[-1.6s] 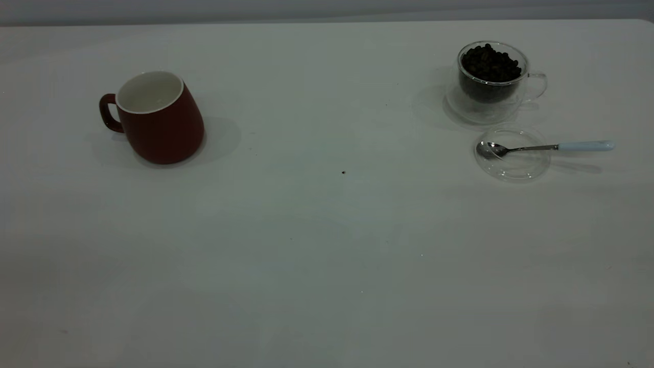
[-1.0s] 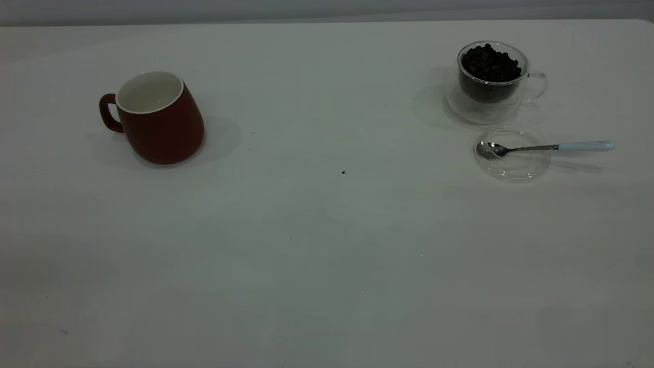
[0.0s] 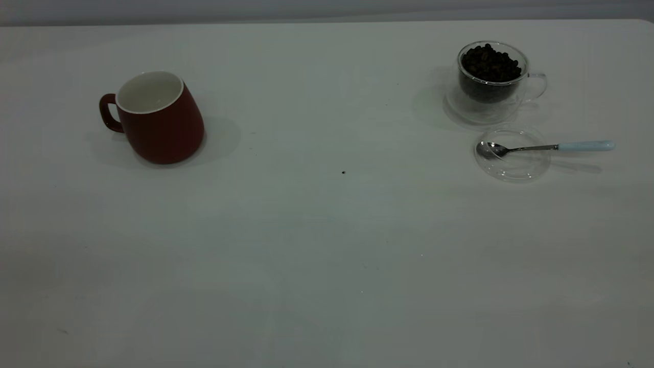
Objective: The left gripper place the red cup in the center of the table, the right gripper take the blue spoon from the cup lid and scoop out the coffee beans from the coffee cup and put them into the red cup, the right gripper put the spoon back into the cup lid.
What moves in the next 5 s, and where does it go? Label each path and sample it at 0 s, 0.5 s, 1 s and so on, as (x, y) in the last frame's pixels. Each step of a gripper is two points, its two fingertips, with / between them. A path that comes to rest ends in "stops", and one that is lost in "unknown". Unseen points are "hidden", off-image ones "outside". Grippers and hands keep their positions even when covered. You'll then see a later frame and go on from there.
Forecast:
red cup: (155, 118) (155, 118) (155, 118) (155, 118) (155, 118) (155, 118) (156, 117) (159, 117) (174, 116) (221, 116) (269, 111)
robot's left gripper: outside outside outside outside (2, 8)/(52, 20) (54, 91)/(72, 123) (84, 80)/(95, 111) (144, 104)/(139, 135) (167, 115)/(160, 146) (211, 114)/(208, 146) (263, 113)/(264, 144)

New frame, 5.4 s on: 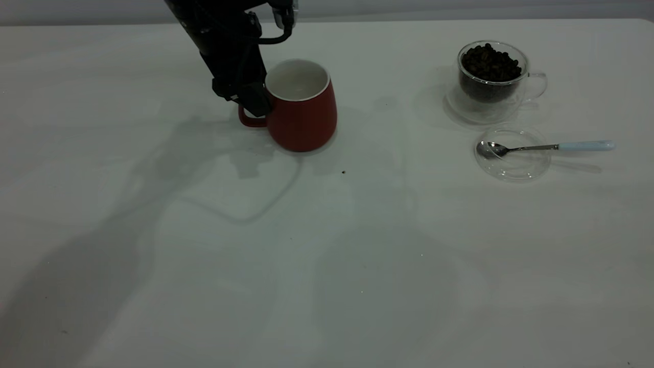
robot's left gripper: (285, 99)/(289, 130) (264, 91)/(264, 122) outside outside outside outside outside outside stops

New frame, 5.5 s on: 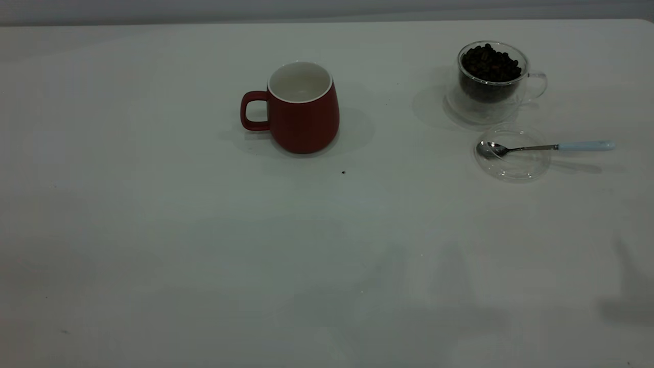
robot's right gripper: outside outside outside outside outside (642, 28)/outside outside outside (639, 118)/outside (621, 109)/(631, 135) (606, 121)/(616, 146)

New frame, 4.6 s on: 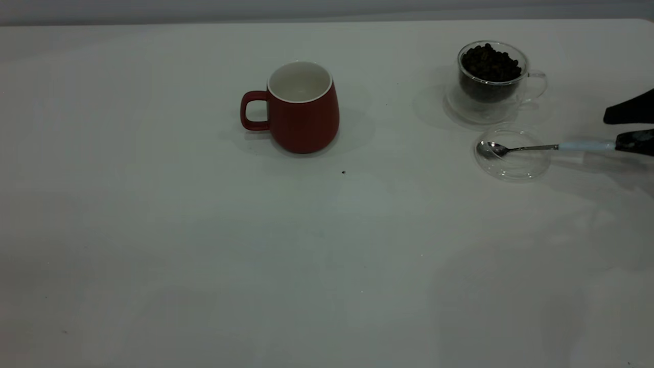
blue-handled spoon: (545, 148) (541, 148) (540, 147) (539, 147) (536, 145) (535, 144) (548, 137) (551, 101) (554, 64) (554, 43) (547, 57)
clear glass lid: (512, 155) (508, 153) (507, 152) (506, 152) (505, 150) (503, 148) stops
robot's right gripper: (618, 115)/(629, 141) (596, 126)/(607, 151) (582, 133)/(593, 156) (580, 134)/(590, 155) (582, 141)/(587, 150) (580, 145)/(583, 151) (600, 125)/(603, 130) (626, 18)/(629, 24) outside (595, 25)/(599, 30) (583, 42)/(587, 47)

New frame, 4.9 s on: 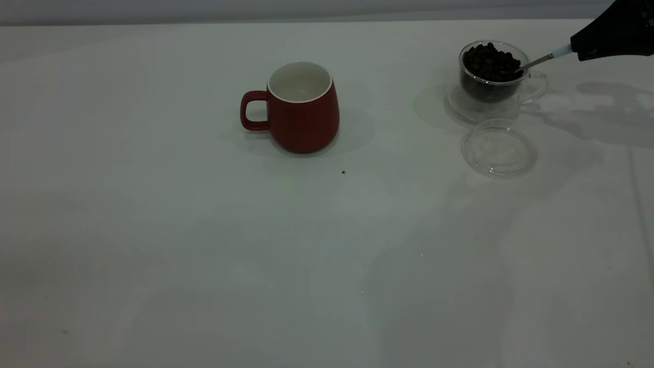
blue-handled spoon: (548, 57) (547, 57) (552, 56) (552, 54) (550, 51) (560, 47) (558, 41) (557, 39) (557, 37) (558, 15) (529, 0)
coffee bean: hidden hidden hidden hidden (494, 64) (501, 60) (499, 52) (498, 49) (498, 47) (498, 24) (472, 6)
robot's right gripper: (584, 42)/(587, 47) (584, 42)/(587, 47) (594, 35)/(596, 41) (593, 45)/(595, 51) (592, 39)/(594, 46) (605, 35)/(606, 42) (604, 29)/(605, 36) (604, 28)/(605, 34) (604, 26)/(605, 33) (605, 7)/(606, 14) outside

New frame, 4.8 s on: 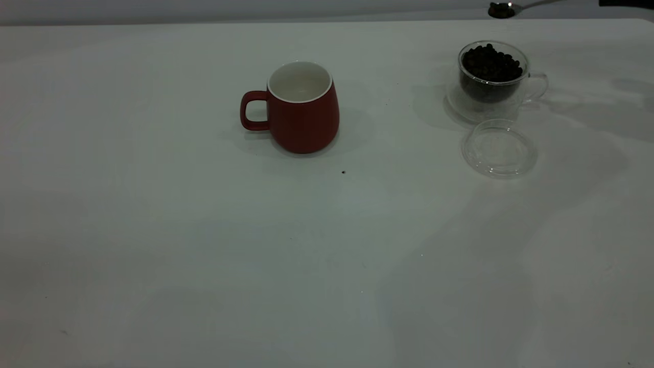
blue-handled spoon: (555, 0) (491, 0) (390, 0) (339, 34) (342, 61) (349, 61) (370, 27) (432, 9) (568, 20) (573, 72) (552, 107)
coffee bean: (498, 9) (435, 1) (333, 11) (265, 134) (147, 212) (113, 223) stops
robot's right gripper: outside outside outside (374, 18)/(377, 25) (378, 53)/(382, 58) (382, 47)/(386, 51) (405, 19)/(408, 20) outside outside (627, 53)/(631, 58) (593, 110)/(597, 116)

